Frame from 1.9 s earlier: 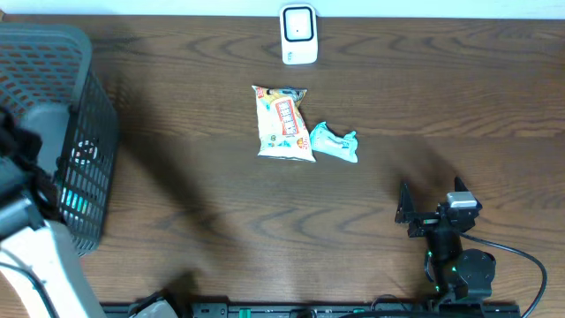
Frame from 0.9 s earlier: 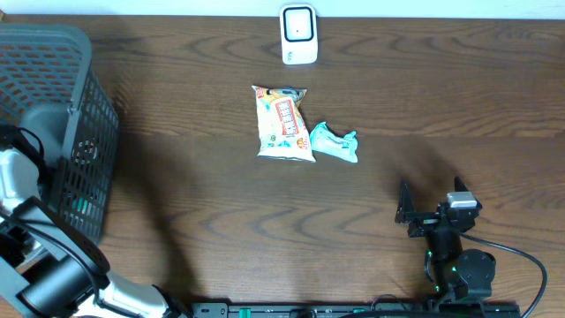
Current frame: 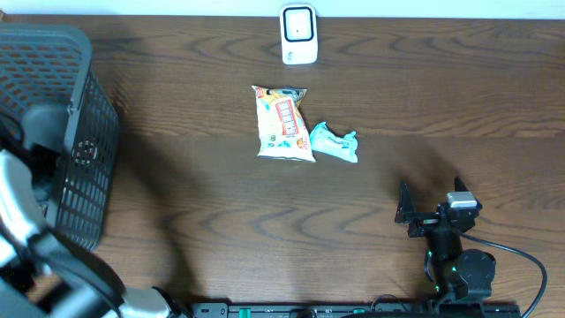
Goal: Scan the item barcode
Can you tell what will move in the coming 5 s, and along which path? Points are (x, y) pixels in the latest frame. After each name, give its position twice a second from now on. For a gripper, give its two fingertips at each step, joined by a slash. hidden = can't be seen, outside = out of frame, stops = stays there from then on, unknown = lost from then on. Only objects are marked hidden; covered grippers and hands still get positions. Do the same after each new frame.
small teal tissue pack: hidden hidden (207, 49) (284, 61) (314, 84) (332, 98) stops
robot's left gripper: (54, 181)/(57, 174) (6, 117)/(9, 109) (210, 44)/(215, 40) (315, 70)/(324, 68) (321, 92)/(346, 86) (289, 50)/(315, 43) (10, 75)/(44, 43) outside outside/(33, 177) (11, 195)/(49, 188) (27, 201)/(57, 196)

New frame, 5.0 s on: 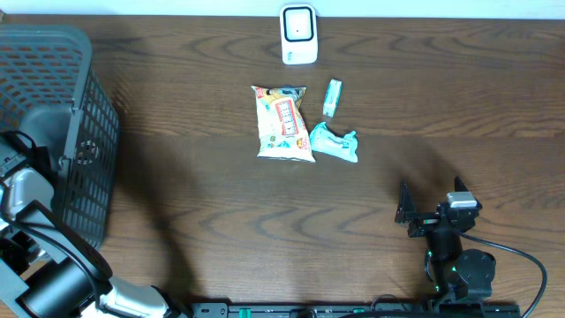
small teal tissue pack: (332, 98) (332, 98) (332, 98) (332, 98) (332, 98) (338, 99) (347, 102) stops
small orange tissue pack: hidden hidden hidden (138, 38) (243, 65) (311, 83) hidden (318, 105) stops
robot's left gripper: (27, 201)/(57, 196) (32, 206)/(35, 206) outside (135, 39)/(137, 38) (303, 57)/(305, 57) (312, 92)/(324, 92) (297, 52)/(314, 52) (42, 49)/(68, 36) outside/(20, 121) (9, 135)/(33, 96) (49, 150)/(71, 112)

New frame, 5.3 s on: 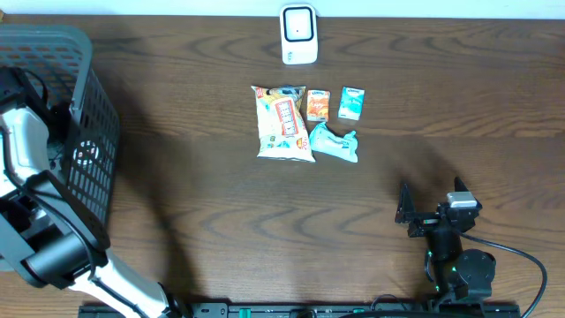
dark green box with round label: (85, 152) (87, 154) (85, 156) (82, 160) (79, 154) (79, 103) (78, 53) (192, 64) (236, 102) (233, 118) (230, 118)
robot's left gripper: (53, 158)/(83, 128) (61, 163)/(99, 144) (67, 162)/(100, 147) (68, 170)/(104, 153) (66, 174)/(87, 161) (18, 140)/(41, 123) (35, 59)/(59, 43) (205, 68)/(230, 63) (232, 110)/(260, 106) (217, 113)/(255, 108) (169, 110)/(216, 99)

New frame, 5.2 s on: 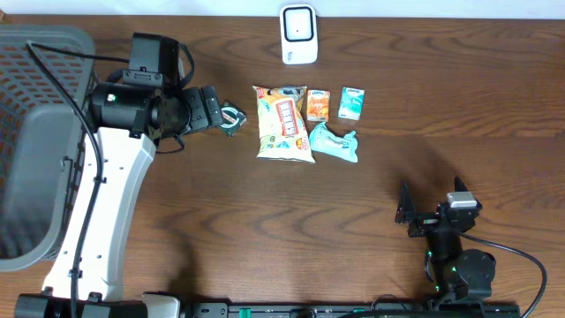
robot's left gripper: (168, 122)/(215, 111) (114, 132)/(157, 107) stops
robot's right gripper: (404, 182)/(451, 178) (404, 182)/(451, 178) (402, 181)/(449, 165) (460, 180)/(522, 150) (353, 105)/(367, 74) (305, 131)/(313, 128) (316, 122)/(356, 118) (331, 116)/(346, 113) (342, 160)/(355, 158) (332, 140)/(367, 139) (327, 140)/(366, 149)

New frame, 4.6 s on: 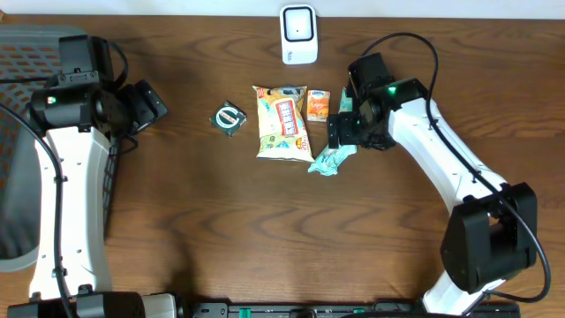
light teal wipes packet: (334, 154) (333, 153) (333, 152) (332, 151) (332, 143) (350, 159) (358, 166) (360, 168) (365, 173) (370, 178) (370, 178)
robot's right gripper: (329, 140)/(368, 141) (323, 142)/(361, 152) (326, 156)/(342, 163) (328, 153)/(328, 153) (322, 139)/(322, 139) (350, 161)/(352, 162) (362, 156)/(377, 159) (356, 150)/(357, 150) (363, 168)/(364, 168) (362, 159)/(378, 160) (351, 179)/(374, 175)

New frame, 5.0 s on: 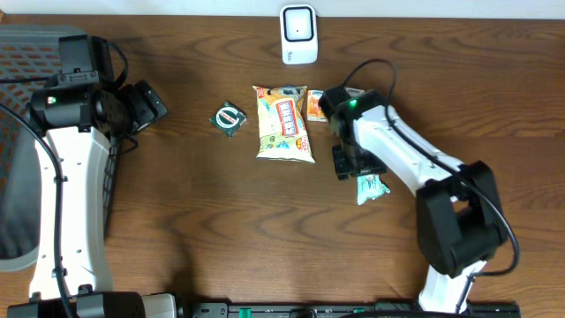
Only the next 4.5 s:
light teal wipes packet: (370, 178) (374, 182) (324, 153) (351, 160) (360, 157) (340, 150) (334, 160) (354, 168) (349, 167) (333, 168)
robot's right gripper: (351, 179)/(374, 175) (370, 184)/(370, 184) (320, 158)/(321, 158) (336, 167)/(336, 167) (380, 163)/(380, 163) (328, 147)/(328, 147) (323, 180)/(324, 181) (357, 167)/(369, 171) (357, 162)/(371, 164) (330, 166)/(346, 164)

